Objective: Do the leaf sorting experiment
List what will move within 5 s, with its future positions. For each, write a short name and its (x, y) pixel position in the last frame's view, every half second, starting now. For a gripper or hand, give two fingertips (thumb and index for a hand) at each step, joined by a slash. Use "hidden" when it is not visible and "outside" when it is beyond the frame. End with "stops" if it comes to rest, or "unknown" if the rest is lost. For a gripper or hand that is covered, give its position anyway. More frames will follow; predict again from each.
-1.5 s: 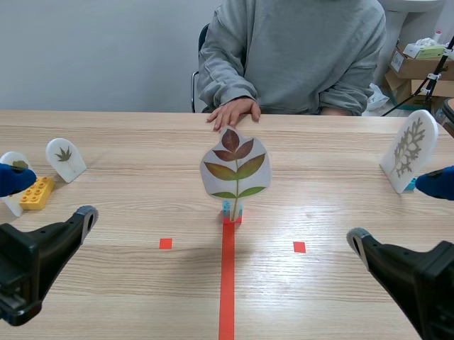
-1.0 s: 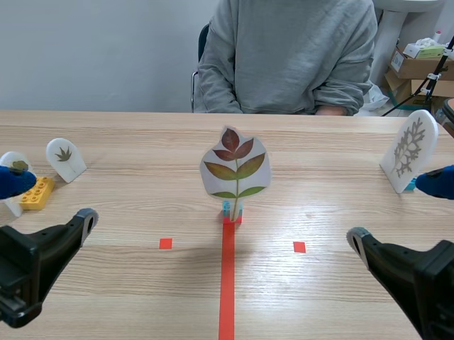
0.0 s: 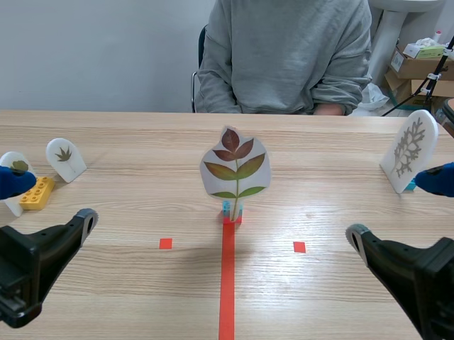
red and green compound leaf card on blocks: (236, 172) (236, 172) (236, 172) (235, 172) (235, 171) (236, 168) (243, 157) (267, 153) (346, 161) (416, 162) (437, 157)
robot's right gripper: (358, 233)/(421, 186) (359, 235)/(423, 188) (379, 193)/(444, 154) (326, 190)/(363, 158) (245, 193)/(276, 160) (238, 182)/(259, 160) (248, 172)/(249, 170) (266, 157)/(266, 157) (354, 183)/(355, 183) (412, 178)/(413, 178) (436, 166)/(437, 166)

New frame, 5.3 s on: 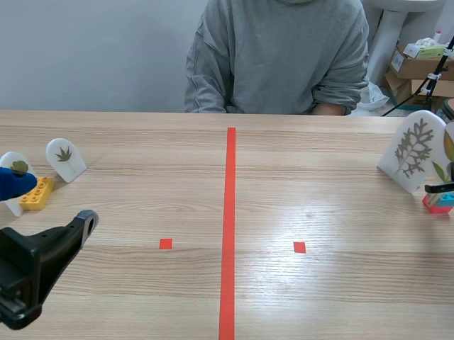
small brown fern card with red brick: hidden hidden hidden hidden hidden (270, 110) (234, 186) stops
hand on the right: outside outside outside outside outside (278, 96)/(270, 101) (245, 172)/(236, 180) (274, 88)/(254, 76) outside outside outside
robot's right gripper: (453, 169)/outside (439, 172)/outside (444, 197)/outside (404, 241)/outside (335, 234)/(383, 191) (321, 243)/(367, 198) (319, 238)/(366, 194) (319, 238)/(366, 194) (319, 238)/(366, 194) (319, 238)/(366, 194) (326, 239)/(374, 195)

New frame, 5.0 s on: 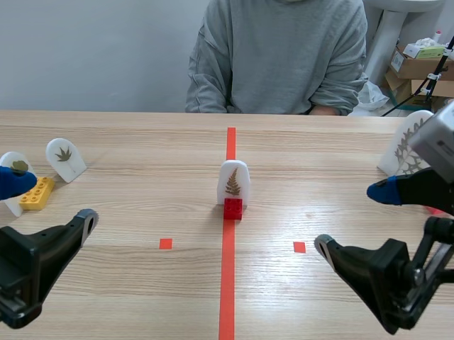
small brown fern card with red brick: (233, 188) (233, 188) (233, 188) (233, 188) (233, 188) (233, 188) (242, 182) (306, 191) (384, 204) (406, 202) (428, 204)
robot's right gripper: (326, 239)/(374, 195) (338, 199)/(378, 172) (263, 184)/(293, 159) (225, 194)/(252, 165) (225, 193)/(241, 174) (231, 186)/(234, 182) (240, 181)/(242, 179) (312, 198)/(315, 196) (398, 199)/(401, 198) (405, 198)/(408, 198) (428, 199)/(444, 198)

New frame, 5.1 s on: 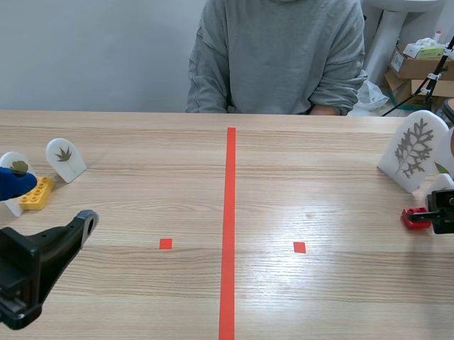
broad green leaf card on pink base: hidden hidden hidden hidden (255, 120) (230, 191) stops
hand on the right: outside outside outside outside (258, 133)/(264, 145) (231, 197)/(243, 208) (250, 57)/(245, 71) outside outside outside outside
robot's right gripper: (430, 200)/(450, 199) (415, 205)/outside (408, 272)/outside (387, 241)/(440, 209) (345, 200)/(395, 156) (345, 211)/(394, 167) stops

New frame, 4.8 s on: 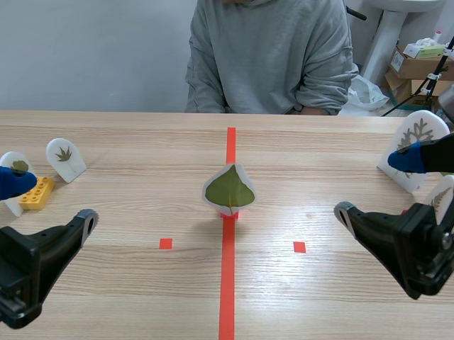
broad green leaf card on pink base: (230, 191) (230, 191) (230, 191) (230, 191) (231, 192) (231, 195) (189, 184) (73, 183) (20, 187) (15, 194) (23, 194)
robot's left gripper: (29, 222)/(81, 239) (87, 226)/(122, 246) (170, 196)/(191, 219) (225, 197)/(247, 219) (229, 200)/(235, 205) (231, 203)/(231, 203) (200, 203)/(200, 203) (85, 204)/(85, 204) (26, 211)/(26, 211) (26, 213)/(26, 213) (14, 215)/(38, 213)
robot's right gripper: (345, 210)/(394, 166) (348, 215)/(396, 170) (350, 220)/(398, 175) stops

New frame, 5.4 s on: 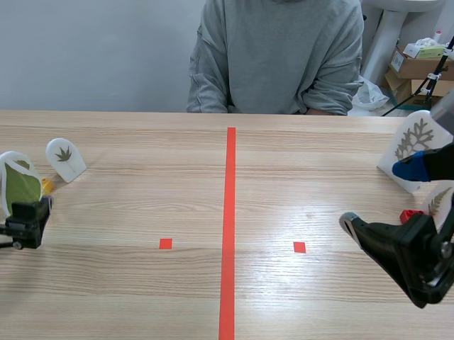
green fern card on pale base: hidden hidden (236, 97) (232, 134) (228, 170) stops
hand on the left: outside outside (249, 103)/(249, 110) (249, 110)/(240, 113) (250, 116)/(231, 115) outside outside outside outside outside outside
robot's left gripper: outside/(53, 224) outside/(50, 277) (30, 231)/(87, 260) (33, 231)/(88, 260) (33, 224)/(89, 253) (33, 224)/(89, 253) (33, 224)/(89, 253) (33, 224)/(89, 253) (34, 230)/(89, 259) stops
robot's right gripper: (350, 220)/(398, 175) (350, 220)/(398, 175) (350, 220)/(398, 175) (350, 220)/(398, 175) (350, 220)/(398, 175) (352, 222)/(400, 176) (355, 225)/(402, 177) (355, 225)/(402, 177) (355, 225)/(402, 177) (365, 230)/(413, 183) (361, 189)/(397, 157)

